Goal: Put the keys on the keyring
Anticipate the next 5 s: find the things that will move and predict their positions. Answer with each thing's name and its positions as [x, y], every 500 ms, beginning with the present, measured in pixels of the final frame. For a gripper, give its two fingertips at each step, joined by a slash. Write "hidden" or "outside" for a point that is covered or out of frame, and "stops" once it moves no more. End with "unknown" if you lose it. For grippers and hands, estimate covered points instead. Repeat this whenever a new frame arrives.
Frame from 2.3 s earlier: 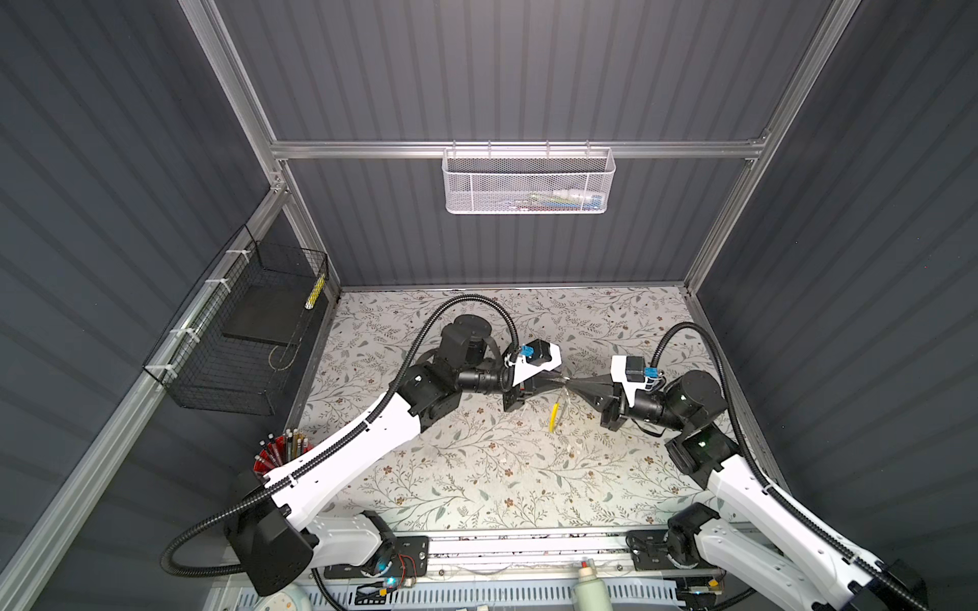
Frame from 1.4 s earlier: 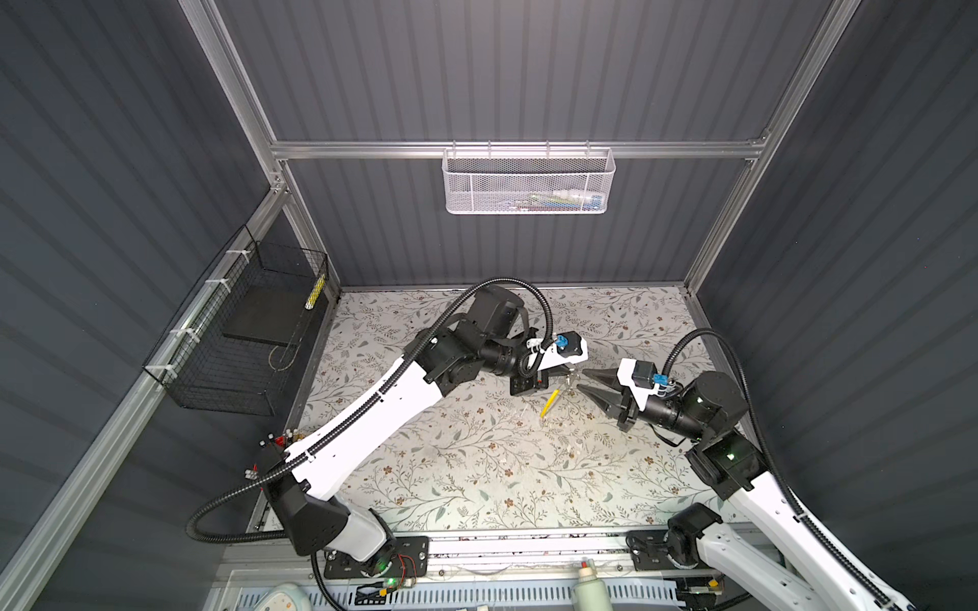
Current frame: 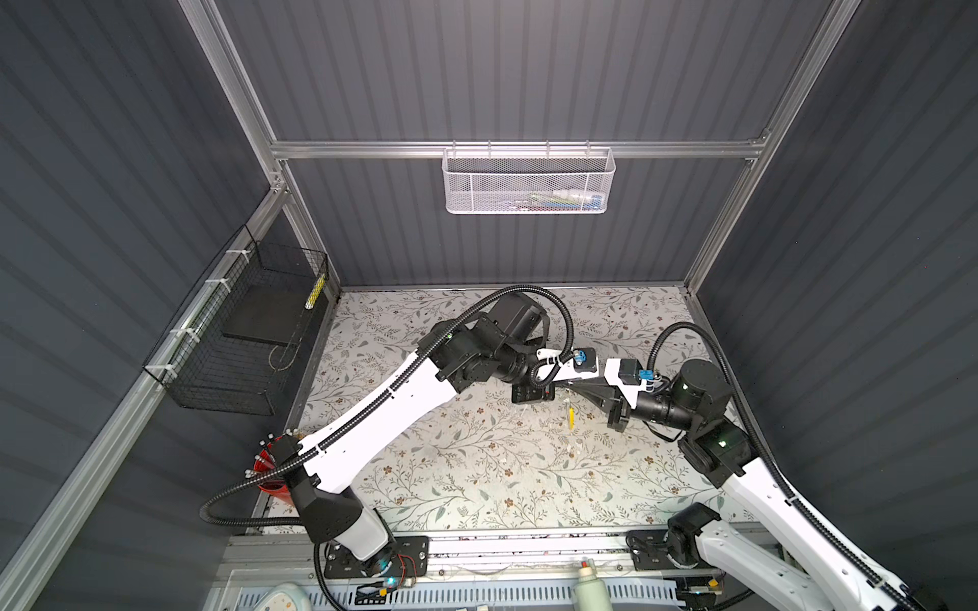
large metal keyring with yellow sleeve: [572, 406] [565, 404] [571, 403] [571, 403] [565, 403] [564, 407] [563, 416] [559, 418] [555, 417] [571, 411] [588, 418]
robot's left gripper: [565, 385]/[565, 385] [553, 370]/[556, 390] [560, 378]/[565, 397] [572, 381]/[575, 395] [569, 389]/[569, 390] [562, 385]/[563, 387] [556, 386]/[556, 388] [553, 387]/[553, 389] [553, 391]/[553, 393] [568, 388]/[568, 389] [585, 393]/[585, 394]
robot's right gripper: [571, 384]/[571, 384] [572, 385]/[572, 385] [572, 375]/[572, 375] [572, 372]/[572, 372] [574, 376]/[574, 376] [575, 382]/[575, 382] [574, 390]/[574, 390] [573, 392]/[573, 392] [568, 405]/[571, 396] [606, 382]/[629, 367] [643, 377]/[668, 371]

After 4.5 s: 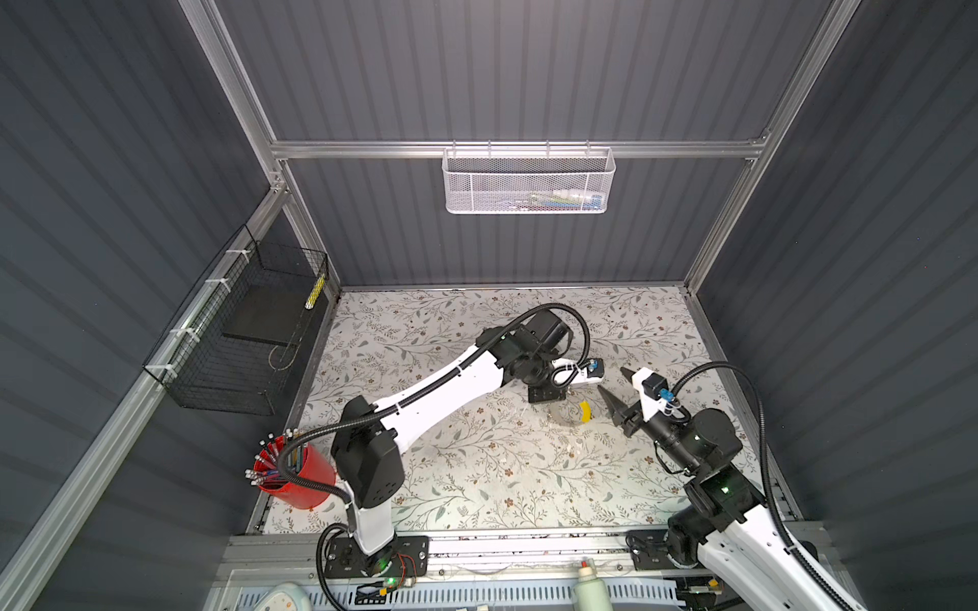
large metal keyring with yellow sleeve: [570, 411] [587, 417] [576, 427] [548, 432] stops
robot's left gripper: [565, 389]/[565, 390] [588, 389]/[588, 390] [543, 414]/[543, 415] [511, 419]/[511, 420] [500, 406]/[499, 418] [480, 378]/[487, 396] [506, 358]/[516, 371] [512, 364]/[523, 376] [489, 351]/[503, 362] stops
robot's right gripper: [601, 384]/[622, 369] [644, 376]/[669, 370] [625, 385]/[646, 375] [615, 391]/[634, 380] [615, 392]/[634, 380] [611, 393]/[630, 380] [583, 395]/[596, 386] [562, 399]/[570, 395] [539, 385]/[547, 385] [537, 406]/[548, 409] [535, 410]/[546, 413]

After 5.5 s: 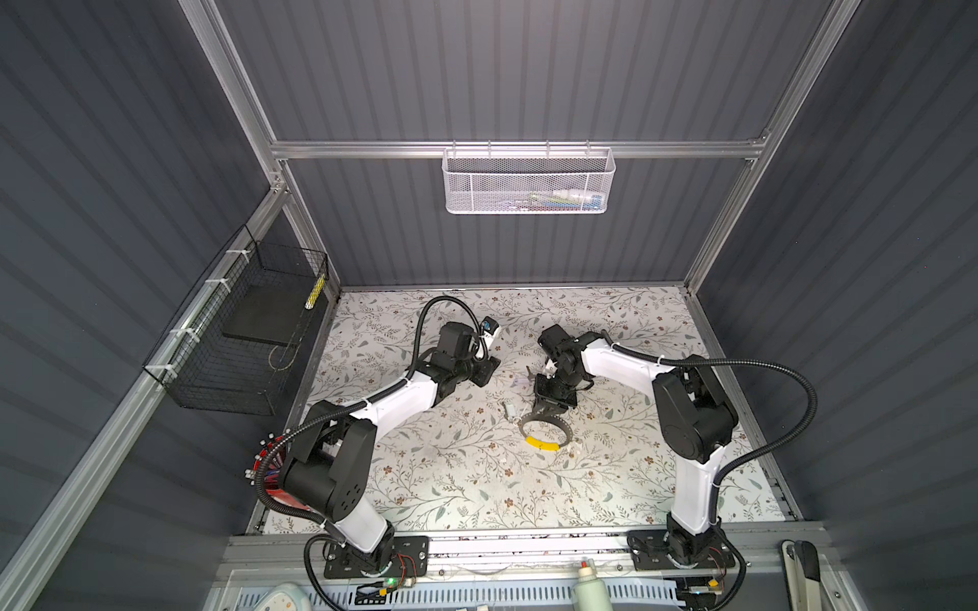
large metal keyring with yellow sleeve: [546, 431] [546, 431] [546, 431] [546, 431] [546, 431] [541, 412] [543, 399] [543, 396] [537, 394] [537, 405] [541, 428]
small key with pale tag: [512, 411] [512, 411] [512, 411] [512, 411] [512, 411] [511, 404] [519, 401] [526, 404] [527, 410] [532, 428] [555, 457]
robot's left gripper: [483, 352]/[498, 362] [483, 355]/[498, 365] [482, 355]/[498, 365] [482, 354]/[497, 364] [482, 354]/[497, 364] [480, 354]/[495, 364] [479, 334]/[494, 347] [488, 347]/[501, 364] [509, 362]/[516, 380] [528, 379]/[532, 396] [512, 373]/[519, 387]
robot's right gripper: [533, 411]/[543, 414] [533, 412]/[541, 414] [534, 413]/[540, 414] [535, 412]/[538, 413] [536, 412]/[537, 412] [537, 400]/[538, 400] [541, 376]/[541, 376] [543, 369]/[544, 369] [540, 381]/[540, 380] [534, 378]/[535, 376] [535, 386]/[537, 382]

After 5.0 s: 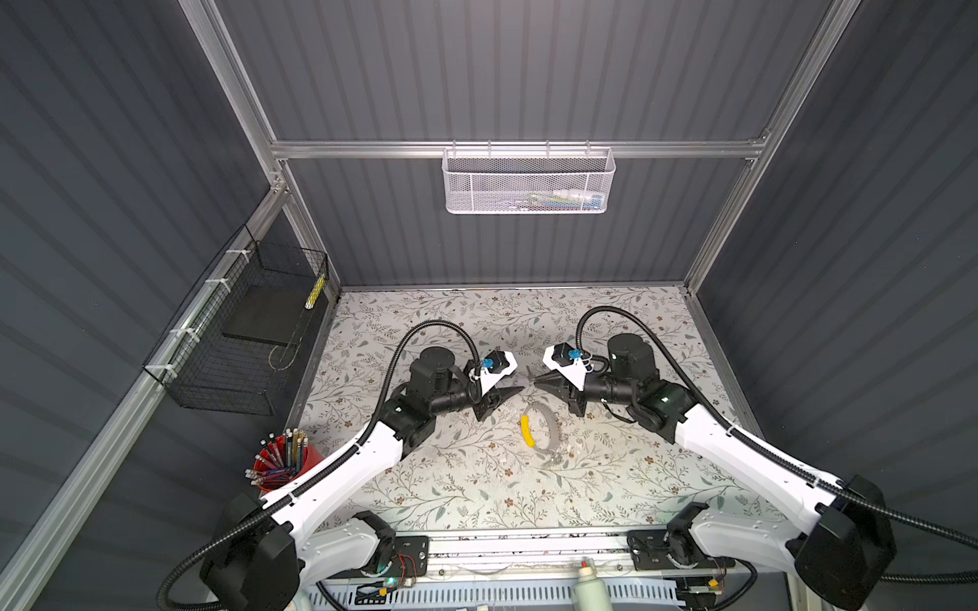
large metal keyring with yellow sleeve: [541, 428] [541, 428] [541, 428] [541, 428] [541, 428] [540, 427] [537, 422] [530, 409] [524, 403] stops
small key with pale tag: [555, 457] [562, 455] [562, 455] [562, 455] [562, 455] [562, 455] [547, 446] [539, 433] [526, 425] [525, 420] [529, 415]
robot's right gripper: [535, 384]/[536, 381] [561, 414]/[564, 405] [577, 430]/[576, 421] [568, 433]/[566, 422] [564, 433]/[562, 428] [565, 433]/[565, 433] [556, 424]/[556, 424] [540, 401]/[540, 401] [533, 385]/[533, 385] stops

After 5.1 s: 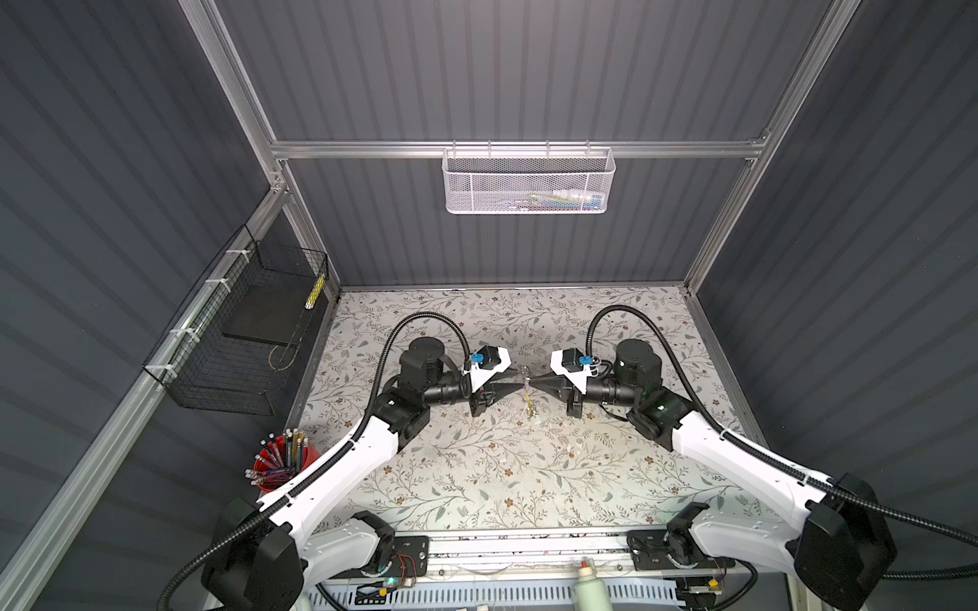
robot's right gripper: [530, 383]/[530, 383] [529, 385]/[529, 385] [542, 387]/[546, 372] [549, 389]/[552, 376] [542, 386]/[544, 376] [537, 383]/[537, 383] [532, 384]/[532, 384] [530, 375]/[530, 375] [528, 377]/[528, 377] [527, 377]/[527, 377] [529, 381]/[532, 370]

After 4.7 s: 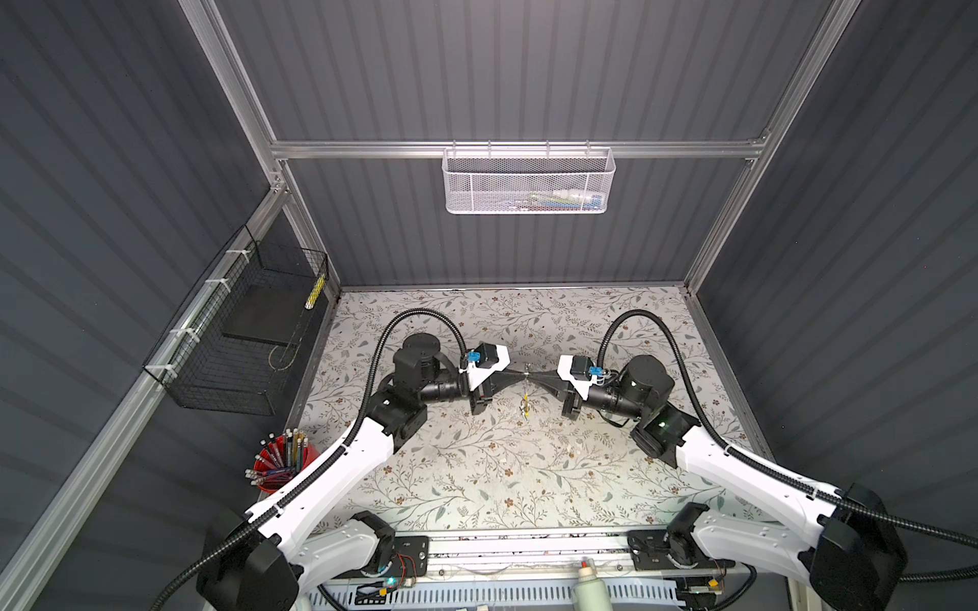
robot's right gripper: [528, 377]/[528, 377] [542, 381]/[548, 367] [546, 392]/[550, 378] [538, 398]/[540, 387] [536, 390]/[538, 382] [534, 392]/[535, 388] [534, 390]/[534, 390] [534, 386]/[534, 386] [533, 388]/[533, 388] [534, 387]/[534, 387] [542, 391]/[551, 371]

